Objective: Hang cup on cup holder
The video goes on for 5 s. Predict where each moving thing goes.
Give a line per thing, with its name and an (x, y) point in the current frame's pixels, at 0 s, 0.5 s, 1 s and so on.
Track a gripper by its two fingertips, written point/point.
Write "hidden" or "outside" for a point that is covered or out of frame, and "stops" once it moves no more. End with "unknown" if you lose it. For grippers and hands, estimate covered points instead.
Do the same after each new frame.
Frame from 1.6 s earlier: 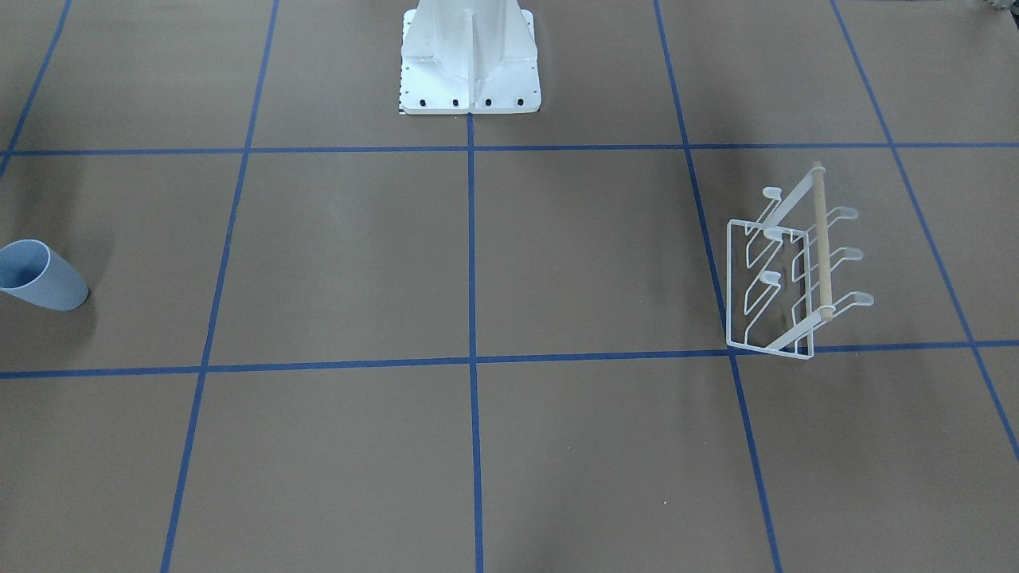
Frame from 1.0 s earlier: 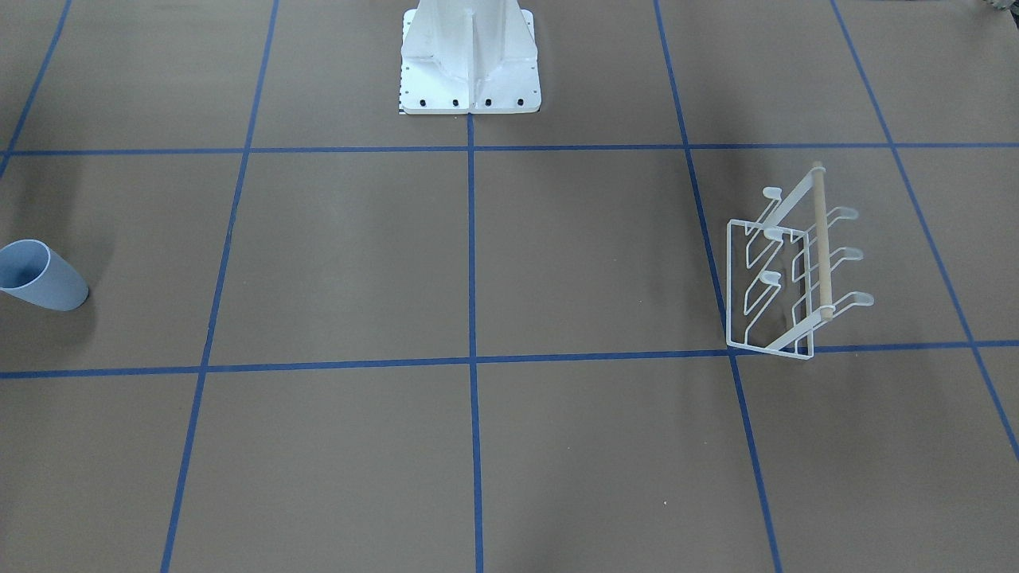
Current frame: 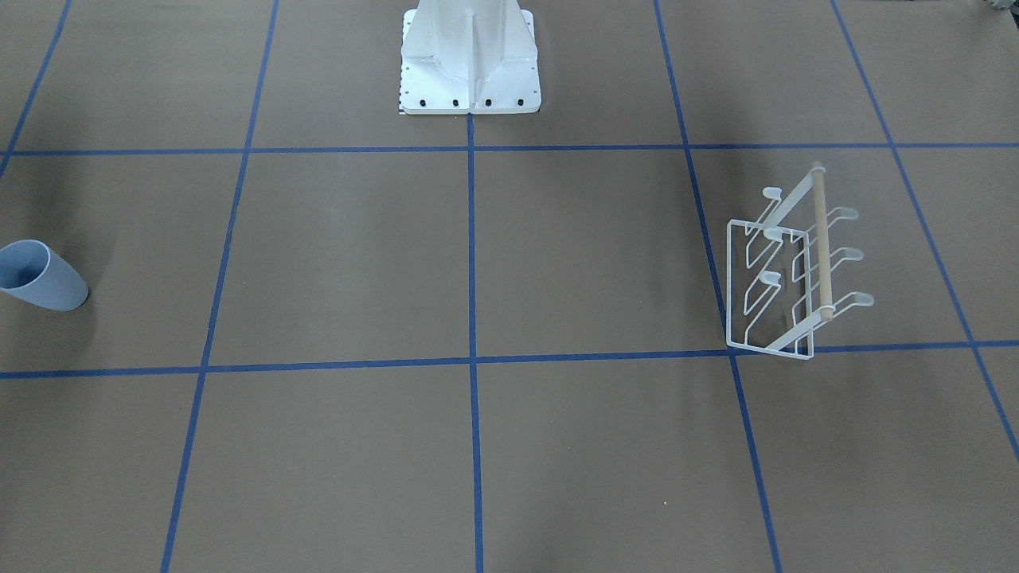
light blue cup: (43, 275) (43, 275) (43, 275) (43, 275) (43, 275) (43, 275) (43, 275) (74, 269) (167, 238) (300, 192) (379, 134)
robot's left gripper: outside outside outside outside outside outside outside outside outside outside/(997, 219) (886, 204)/(863, 183)
robot's right gripper: outside outside outside (4, 288)/outside (15, 272)/outside (27, 264)/outside (29, 268)/(6, 274) (38, 270)/(34, 271) (125, 264)/(122, 265) (272, 206)/(269, 208) (362, 130)/(360, 132)

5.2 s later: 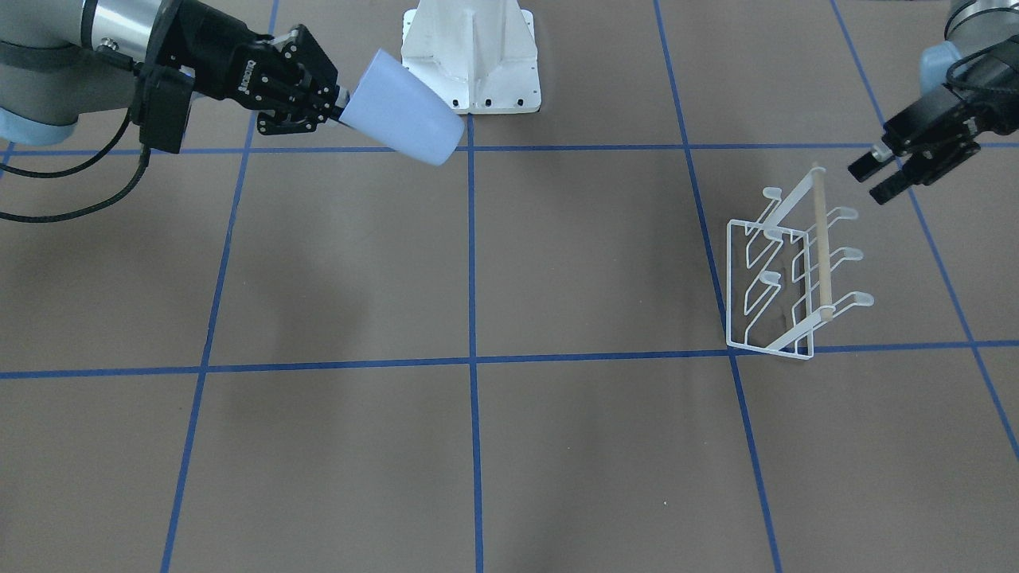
light blue cup: (401, 108) (419, 50) (432, 11) (436, 6) (441, 2) (445, 0) (447, 0) (447, 0) hidden hidden (596, 103)
robot's left gripper: (825, 178)/(807, 151) (646, 108)/(631, 64) (548, 45)/outside (517, 30)/outside (495, 15)/outside (482, 8)/outside (474, 2)/outside (472, 1)/outside outside (515, 28)/outside (612, 104)/(588, 74)
robot's right gripper: (382, 97)/(380, 100) (407, 43)/(407, 47) (406, 15)/(406, 19) outside/(408, 2) outside/(412, 1) outside/(415, 1) outside outside/(412, 18) outside/(383, 55) (294, 58)/(300, 131) (172, 244)/(141, 298)

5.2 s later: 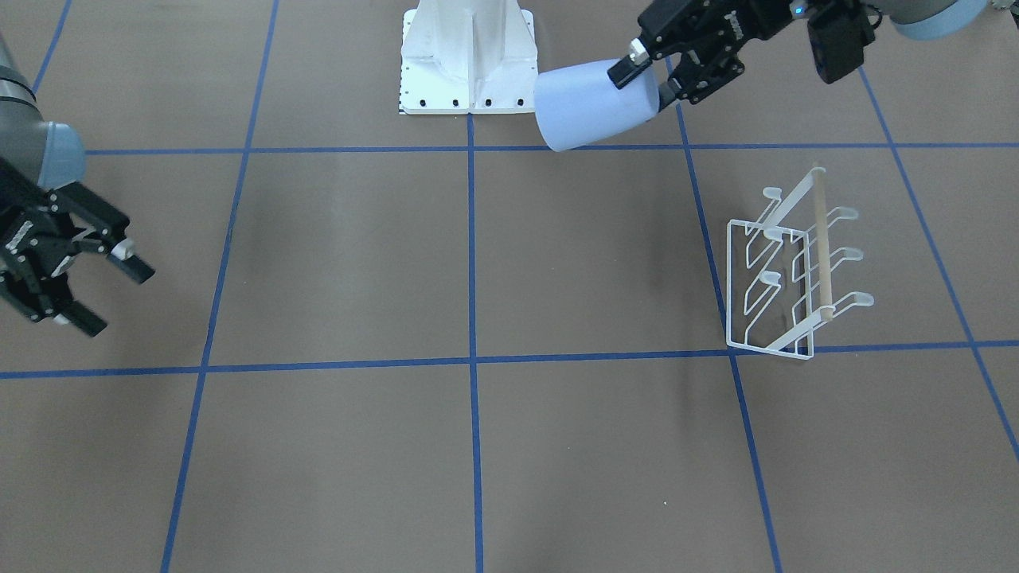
light blue cup: (596, 103) (663, 138) (731, 172) (798, 206) (792, 236) (785, 266) (785, 272) (764, 286) (752, 294) stops
robot's left gripper: (662, 127)/(637, 99) (746, 167)/(711, 146) (838, 180)/(787, 168) (850, 199)/(793, 195) (836, 239)/(780, 238) (828, 264)/(774, 264) (827, 266)/(774, 266) (815, 266)/(764, 267) (825, 257)/(756, 258) (963, 243)/(882, 242) outside
robot's right gripper: (117, 309)/(64, 354) outside outside outside outside outside outside outside outside outside outside

